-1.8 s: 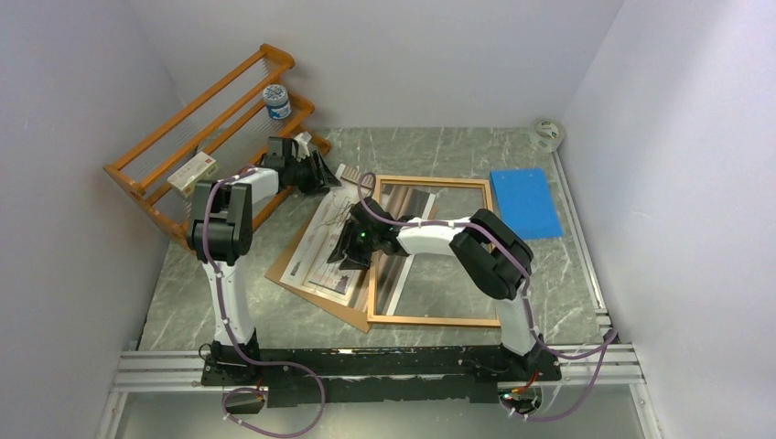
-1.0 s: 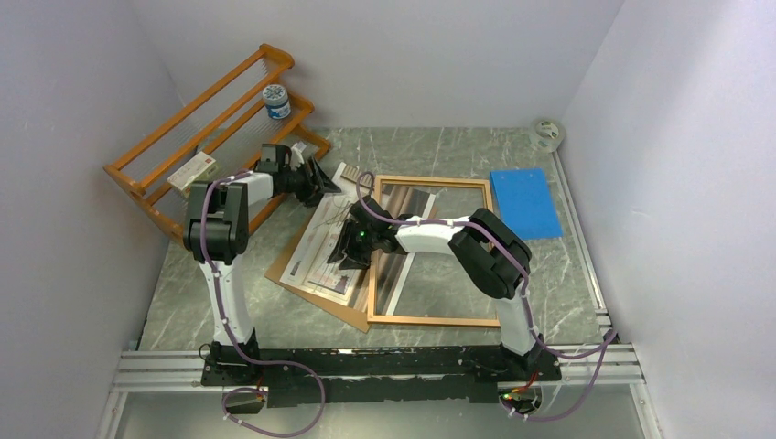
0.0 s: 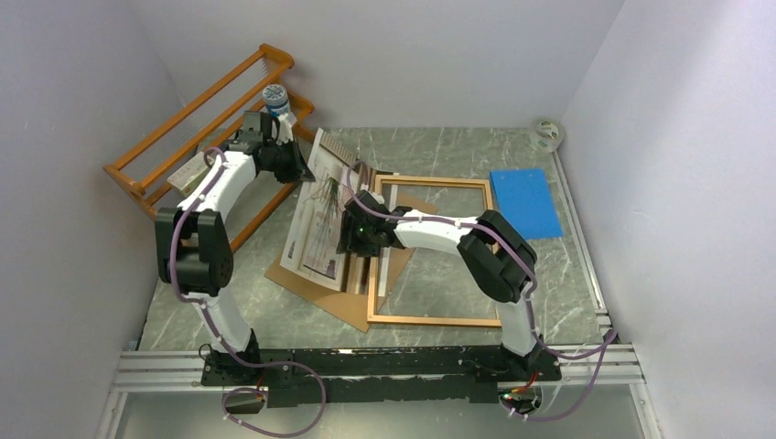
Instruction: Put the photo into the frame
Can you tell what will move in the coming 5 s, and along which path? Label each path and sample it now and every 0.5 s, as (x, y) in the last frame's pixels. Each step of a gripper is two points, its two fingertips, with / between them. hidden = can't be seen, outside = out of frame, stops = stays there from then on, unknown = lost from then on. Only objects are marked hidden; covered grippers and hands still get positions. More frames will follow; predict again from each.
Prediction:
printed plant photo: (344, 221) (339, 200) (334, 179) (333, 165) (348, 186) (360, 198) (360, 197) (377, 185) (422, 123) (433, 205) (435, 223)
robot's left gripper: (313, 178)/(313, 178) (298, 155)/(298, 155) (299, 140)/(299, 140) (311, 136)/(311, 136) (327, 160)/(327, 160) (329, 171)/(329, 171) (329, 173)/(329, 173) (321, 153)/(331, 182) (291, 137)/(319, 150) (292, 170)/(320, 164) (300, 188)/(325, 178)
robot's right gripper: (339, 251)/(358, 254) (357, 223)/(386, 227) (365, 203)/(396, 204) (388, 154)/(419, 144) (386, 147)/(415, 118) (394, 166)/(416, 132) (396, 182)/(398, 175) (417, 168)/(417, 168) (477, 123)/(477, 123) (421, 225)/(421, 225) (423, 264)/(423, 264)

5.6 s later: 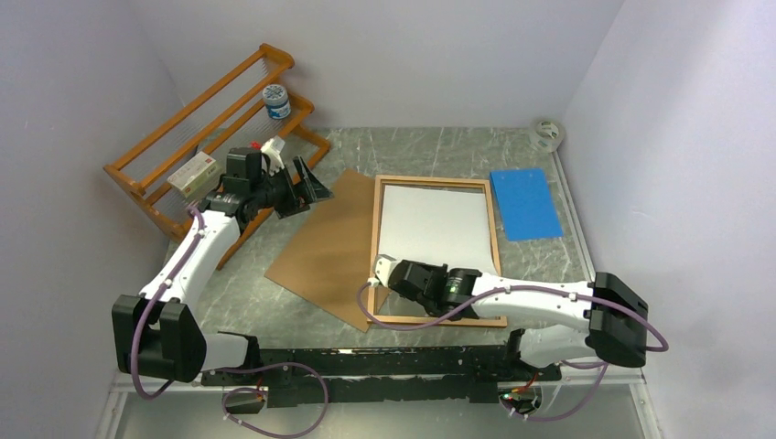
printed plant photo: (436, 239) (433, 241) (430, 246) (436, 246) (436, 247) (436, 249) (436, 250) (436, 250) (441, 250) (446, 250) (452, 250)
wooden picture frame: (435, 250) (435, 250) (435, 250) (435, 250) (435, 250) (435, 250) (435, 250) (435, 250) (440, 250) (447, 251) (453, 251)
robot's left gripper: (310, 206)/(332, 194) (312, 206)/(334, 194) (313, 205)/(335, 194) (316, 206)/(336, 194) (316, 213)/(337, 200) (317, 215)/(337, 203) (318, 228)/(341, 216) (295, 220)/(323, 211) (298, 221)/(322, 214) (301, 221)/(322, 215) (305, 220)/(325, 214)
robot's right gripper: (431, 267)/(431, 267) (426, 267)/(426, 267) (428, 271)/(428, 271) (435, 275)/(439, 255) (428, 290)/(437, 254) (427, 305)/(432, 269) (417, 253)/(444, 243) (364, 242)/(383, 246) (340, 234)/(360, 239) (353, 236)/(379, 242) (361, 239)/(389, 243)

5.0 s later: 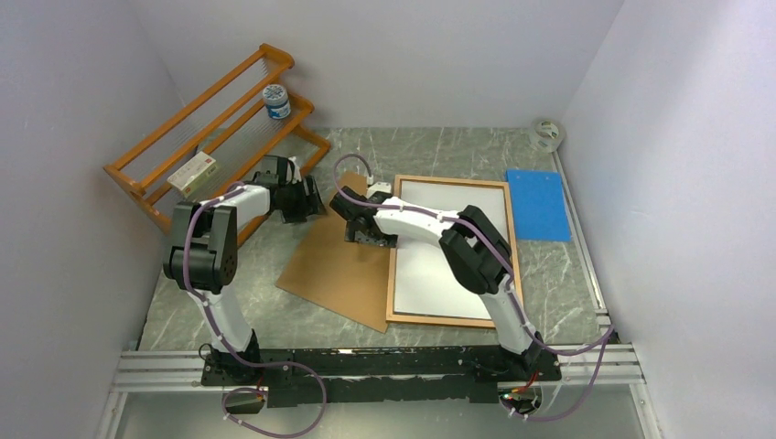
printed plant photo: (452, 250) (452, 250) (452, 250) (452, 250) (452, 249) (449, 245) (464, 246) (487, 252) stops
wooden picture frame: (453, 251) (453, 251) (453, 251) (453, 251) (452, 250) (450, 246) (465, 246) (488, 253) (493, 256) stops
robot's left gripper: (307, 220)/(327, 214) (300, 241)/(317, 231) (288, 255)/(308, 243) (299, 255)/(317, 244) (302, 256)/(319, 245) (299, 258)/(316, 247) (298, 258)/(315, 247) (298, 256)/(317, 244) (296, 225)/(320, 211) (300, 218)/(326, 209) (298, 219)/(324, 210)
robot's right gripper: (361, 239)/(389, 243) (357, 245)/(385, 243) (343, 236)/(369, 232) (380, 223)/(399, 221) (393, 231)/(400, 230) (387, 227)/(389, 226) (403, 219)/(405, 219) (437, 225)/(439, 225) (429, 217)/(448, 218) (407, 235)/(426, 242) (403, 240)/(421, 250)

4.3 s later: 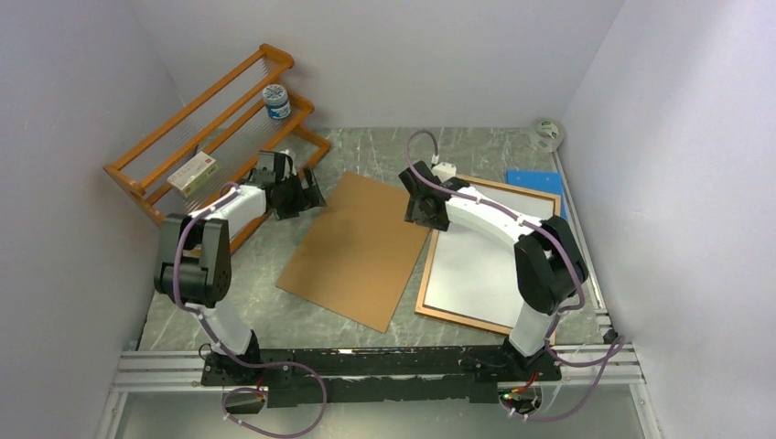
brown backing board: (360, 249) (360, 249) (360, 249) (359, 248) (351, 246) (351, 243) (364, 241) (397, 244) (412, 258) (412, 259) (410, 249)
robot's left gripper: (299, 214)/(325, 204) (298, 220)/(324, 211) (299, 217)/(324, 208) (299, 217)/(321, 205) (297, 224)/(316, 212) (307, 220)/(324, 209) (319, 217)/(339, 209) (351, 223)/(371, 219) (363, 232)/(381, 227) stops
robot's right gripper: (415, 220)/(435, 225) (402, 241)/(420, 250) (407, 240)/(426, 250) (402, 236)/(421, 246) (389, 226)/(406, 234) (397, 230)/(411, 237) (409, 228)/(423, 236) (445, 222)/(461, 232) (458, 242)/(475, 254) (455, 252)/(470, 264) (439, 230)/(446, 236)

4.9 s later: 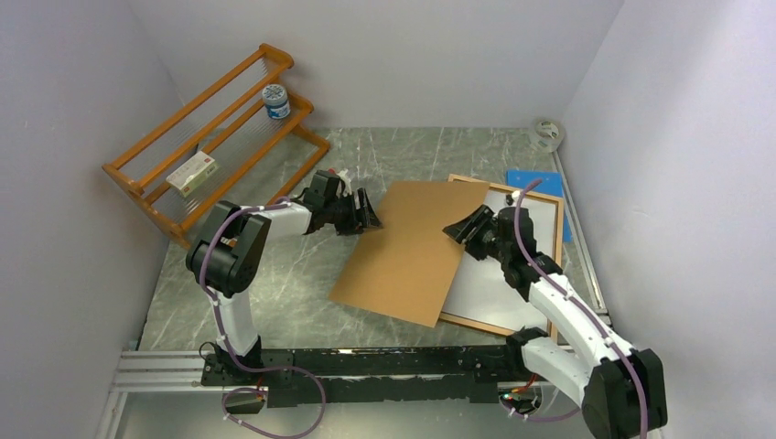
printed plant photo: (492, 255) (492, 255) (492, 255) (492, 255) (492, 255) (492, 255) (492, 255) (483, 254) (456, 253) (432, 246) (422, 241)
wooden picture frame: (493, 256) (493, 256) (493, 256) (493, 256) (493, 256) (493, 256) (493, 256) (484, 255) (457, 253) (432, 246) (422, 241)
brown backing board: (410, 250) (410, 244) (401, 214) (398, 198) (391, 187) (359, 167) (340, 197) (334, 207) (323, 214) (311, 216) (300, 209)
robot's left gripper: (364, 233)/(382, 227) (355, 240)/(379, 235) (326, 208)/(348, 197) (341, 195)/(344, 190) (330, 181)/(330, 181) (310, 166)/(310, 166) (301, 189)/(301, 189) (302, 196)/(302, 196) (295, 198)/(295, 198) (279, 201)/(279, 201) (273, 195)/(273, 195)
robot's right gripper: (445, 229)/(454, 238) (438, 227)/(438, 227) (432, 200)/(432, 201) (436, 187)/(436, 187) (436, 181)/(437, 183) (445, 190)/(459, 200) (437, 230)/(449, 236) (432, 243)/(436, 245) (407, 243)/(410, 244) (372, 242)/(375, 243) (360, 224)/(373, 227)

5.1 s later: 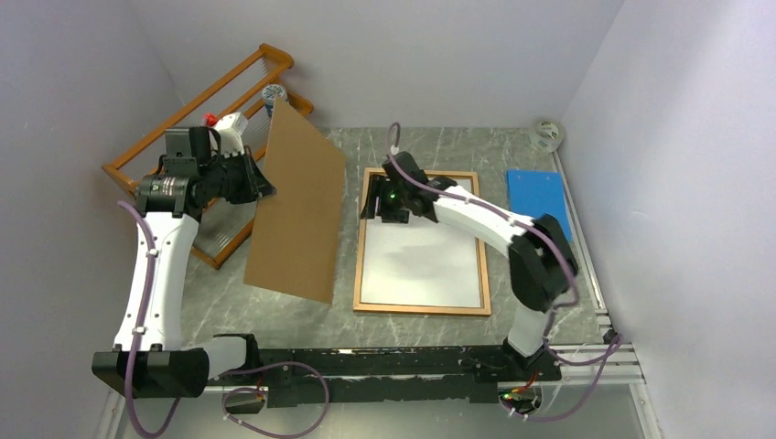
brown backing board: (297, 206) (317, 173) (337, 141) (351, 116) (375, 118) (386, 157) (393, 181) (393, 203) (391, 206) (390, 203) (393, 199)
robot's left gripper: (275, 189)/(275, 189) (305, 162)/(305, 162) (325, 138)/(325, 138) (340, 125)/(340, 125) (357, 141)/(357, 141) (368, 187)/(368, 187) (358, 205)/(358, 205) (350, 226)/(350, 226) (347, 228)/(347, 228) (347, 225)/(347, 225) (352, 206)/(350, 243)
robot's right gripper: (363, 216)/(382, 219) (384, 168)/(411, 173) (444, 136)/(467, 148) (480, 110)/(497, 135) (467, 57)/(500, 71) (446, 104)/(474, 111) (440, 120)/(459, 129) (441, 138)/(442, 151) (443, 139)/(441, 146) (440, 142)/(439, 144) (442, 136)/(442, 137)

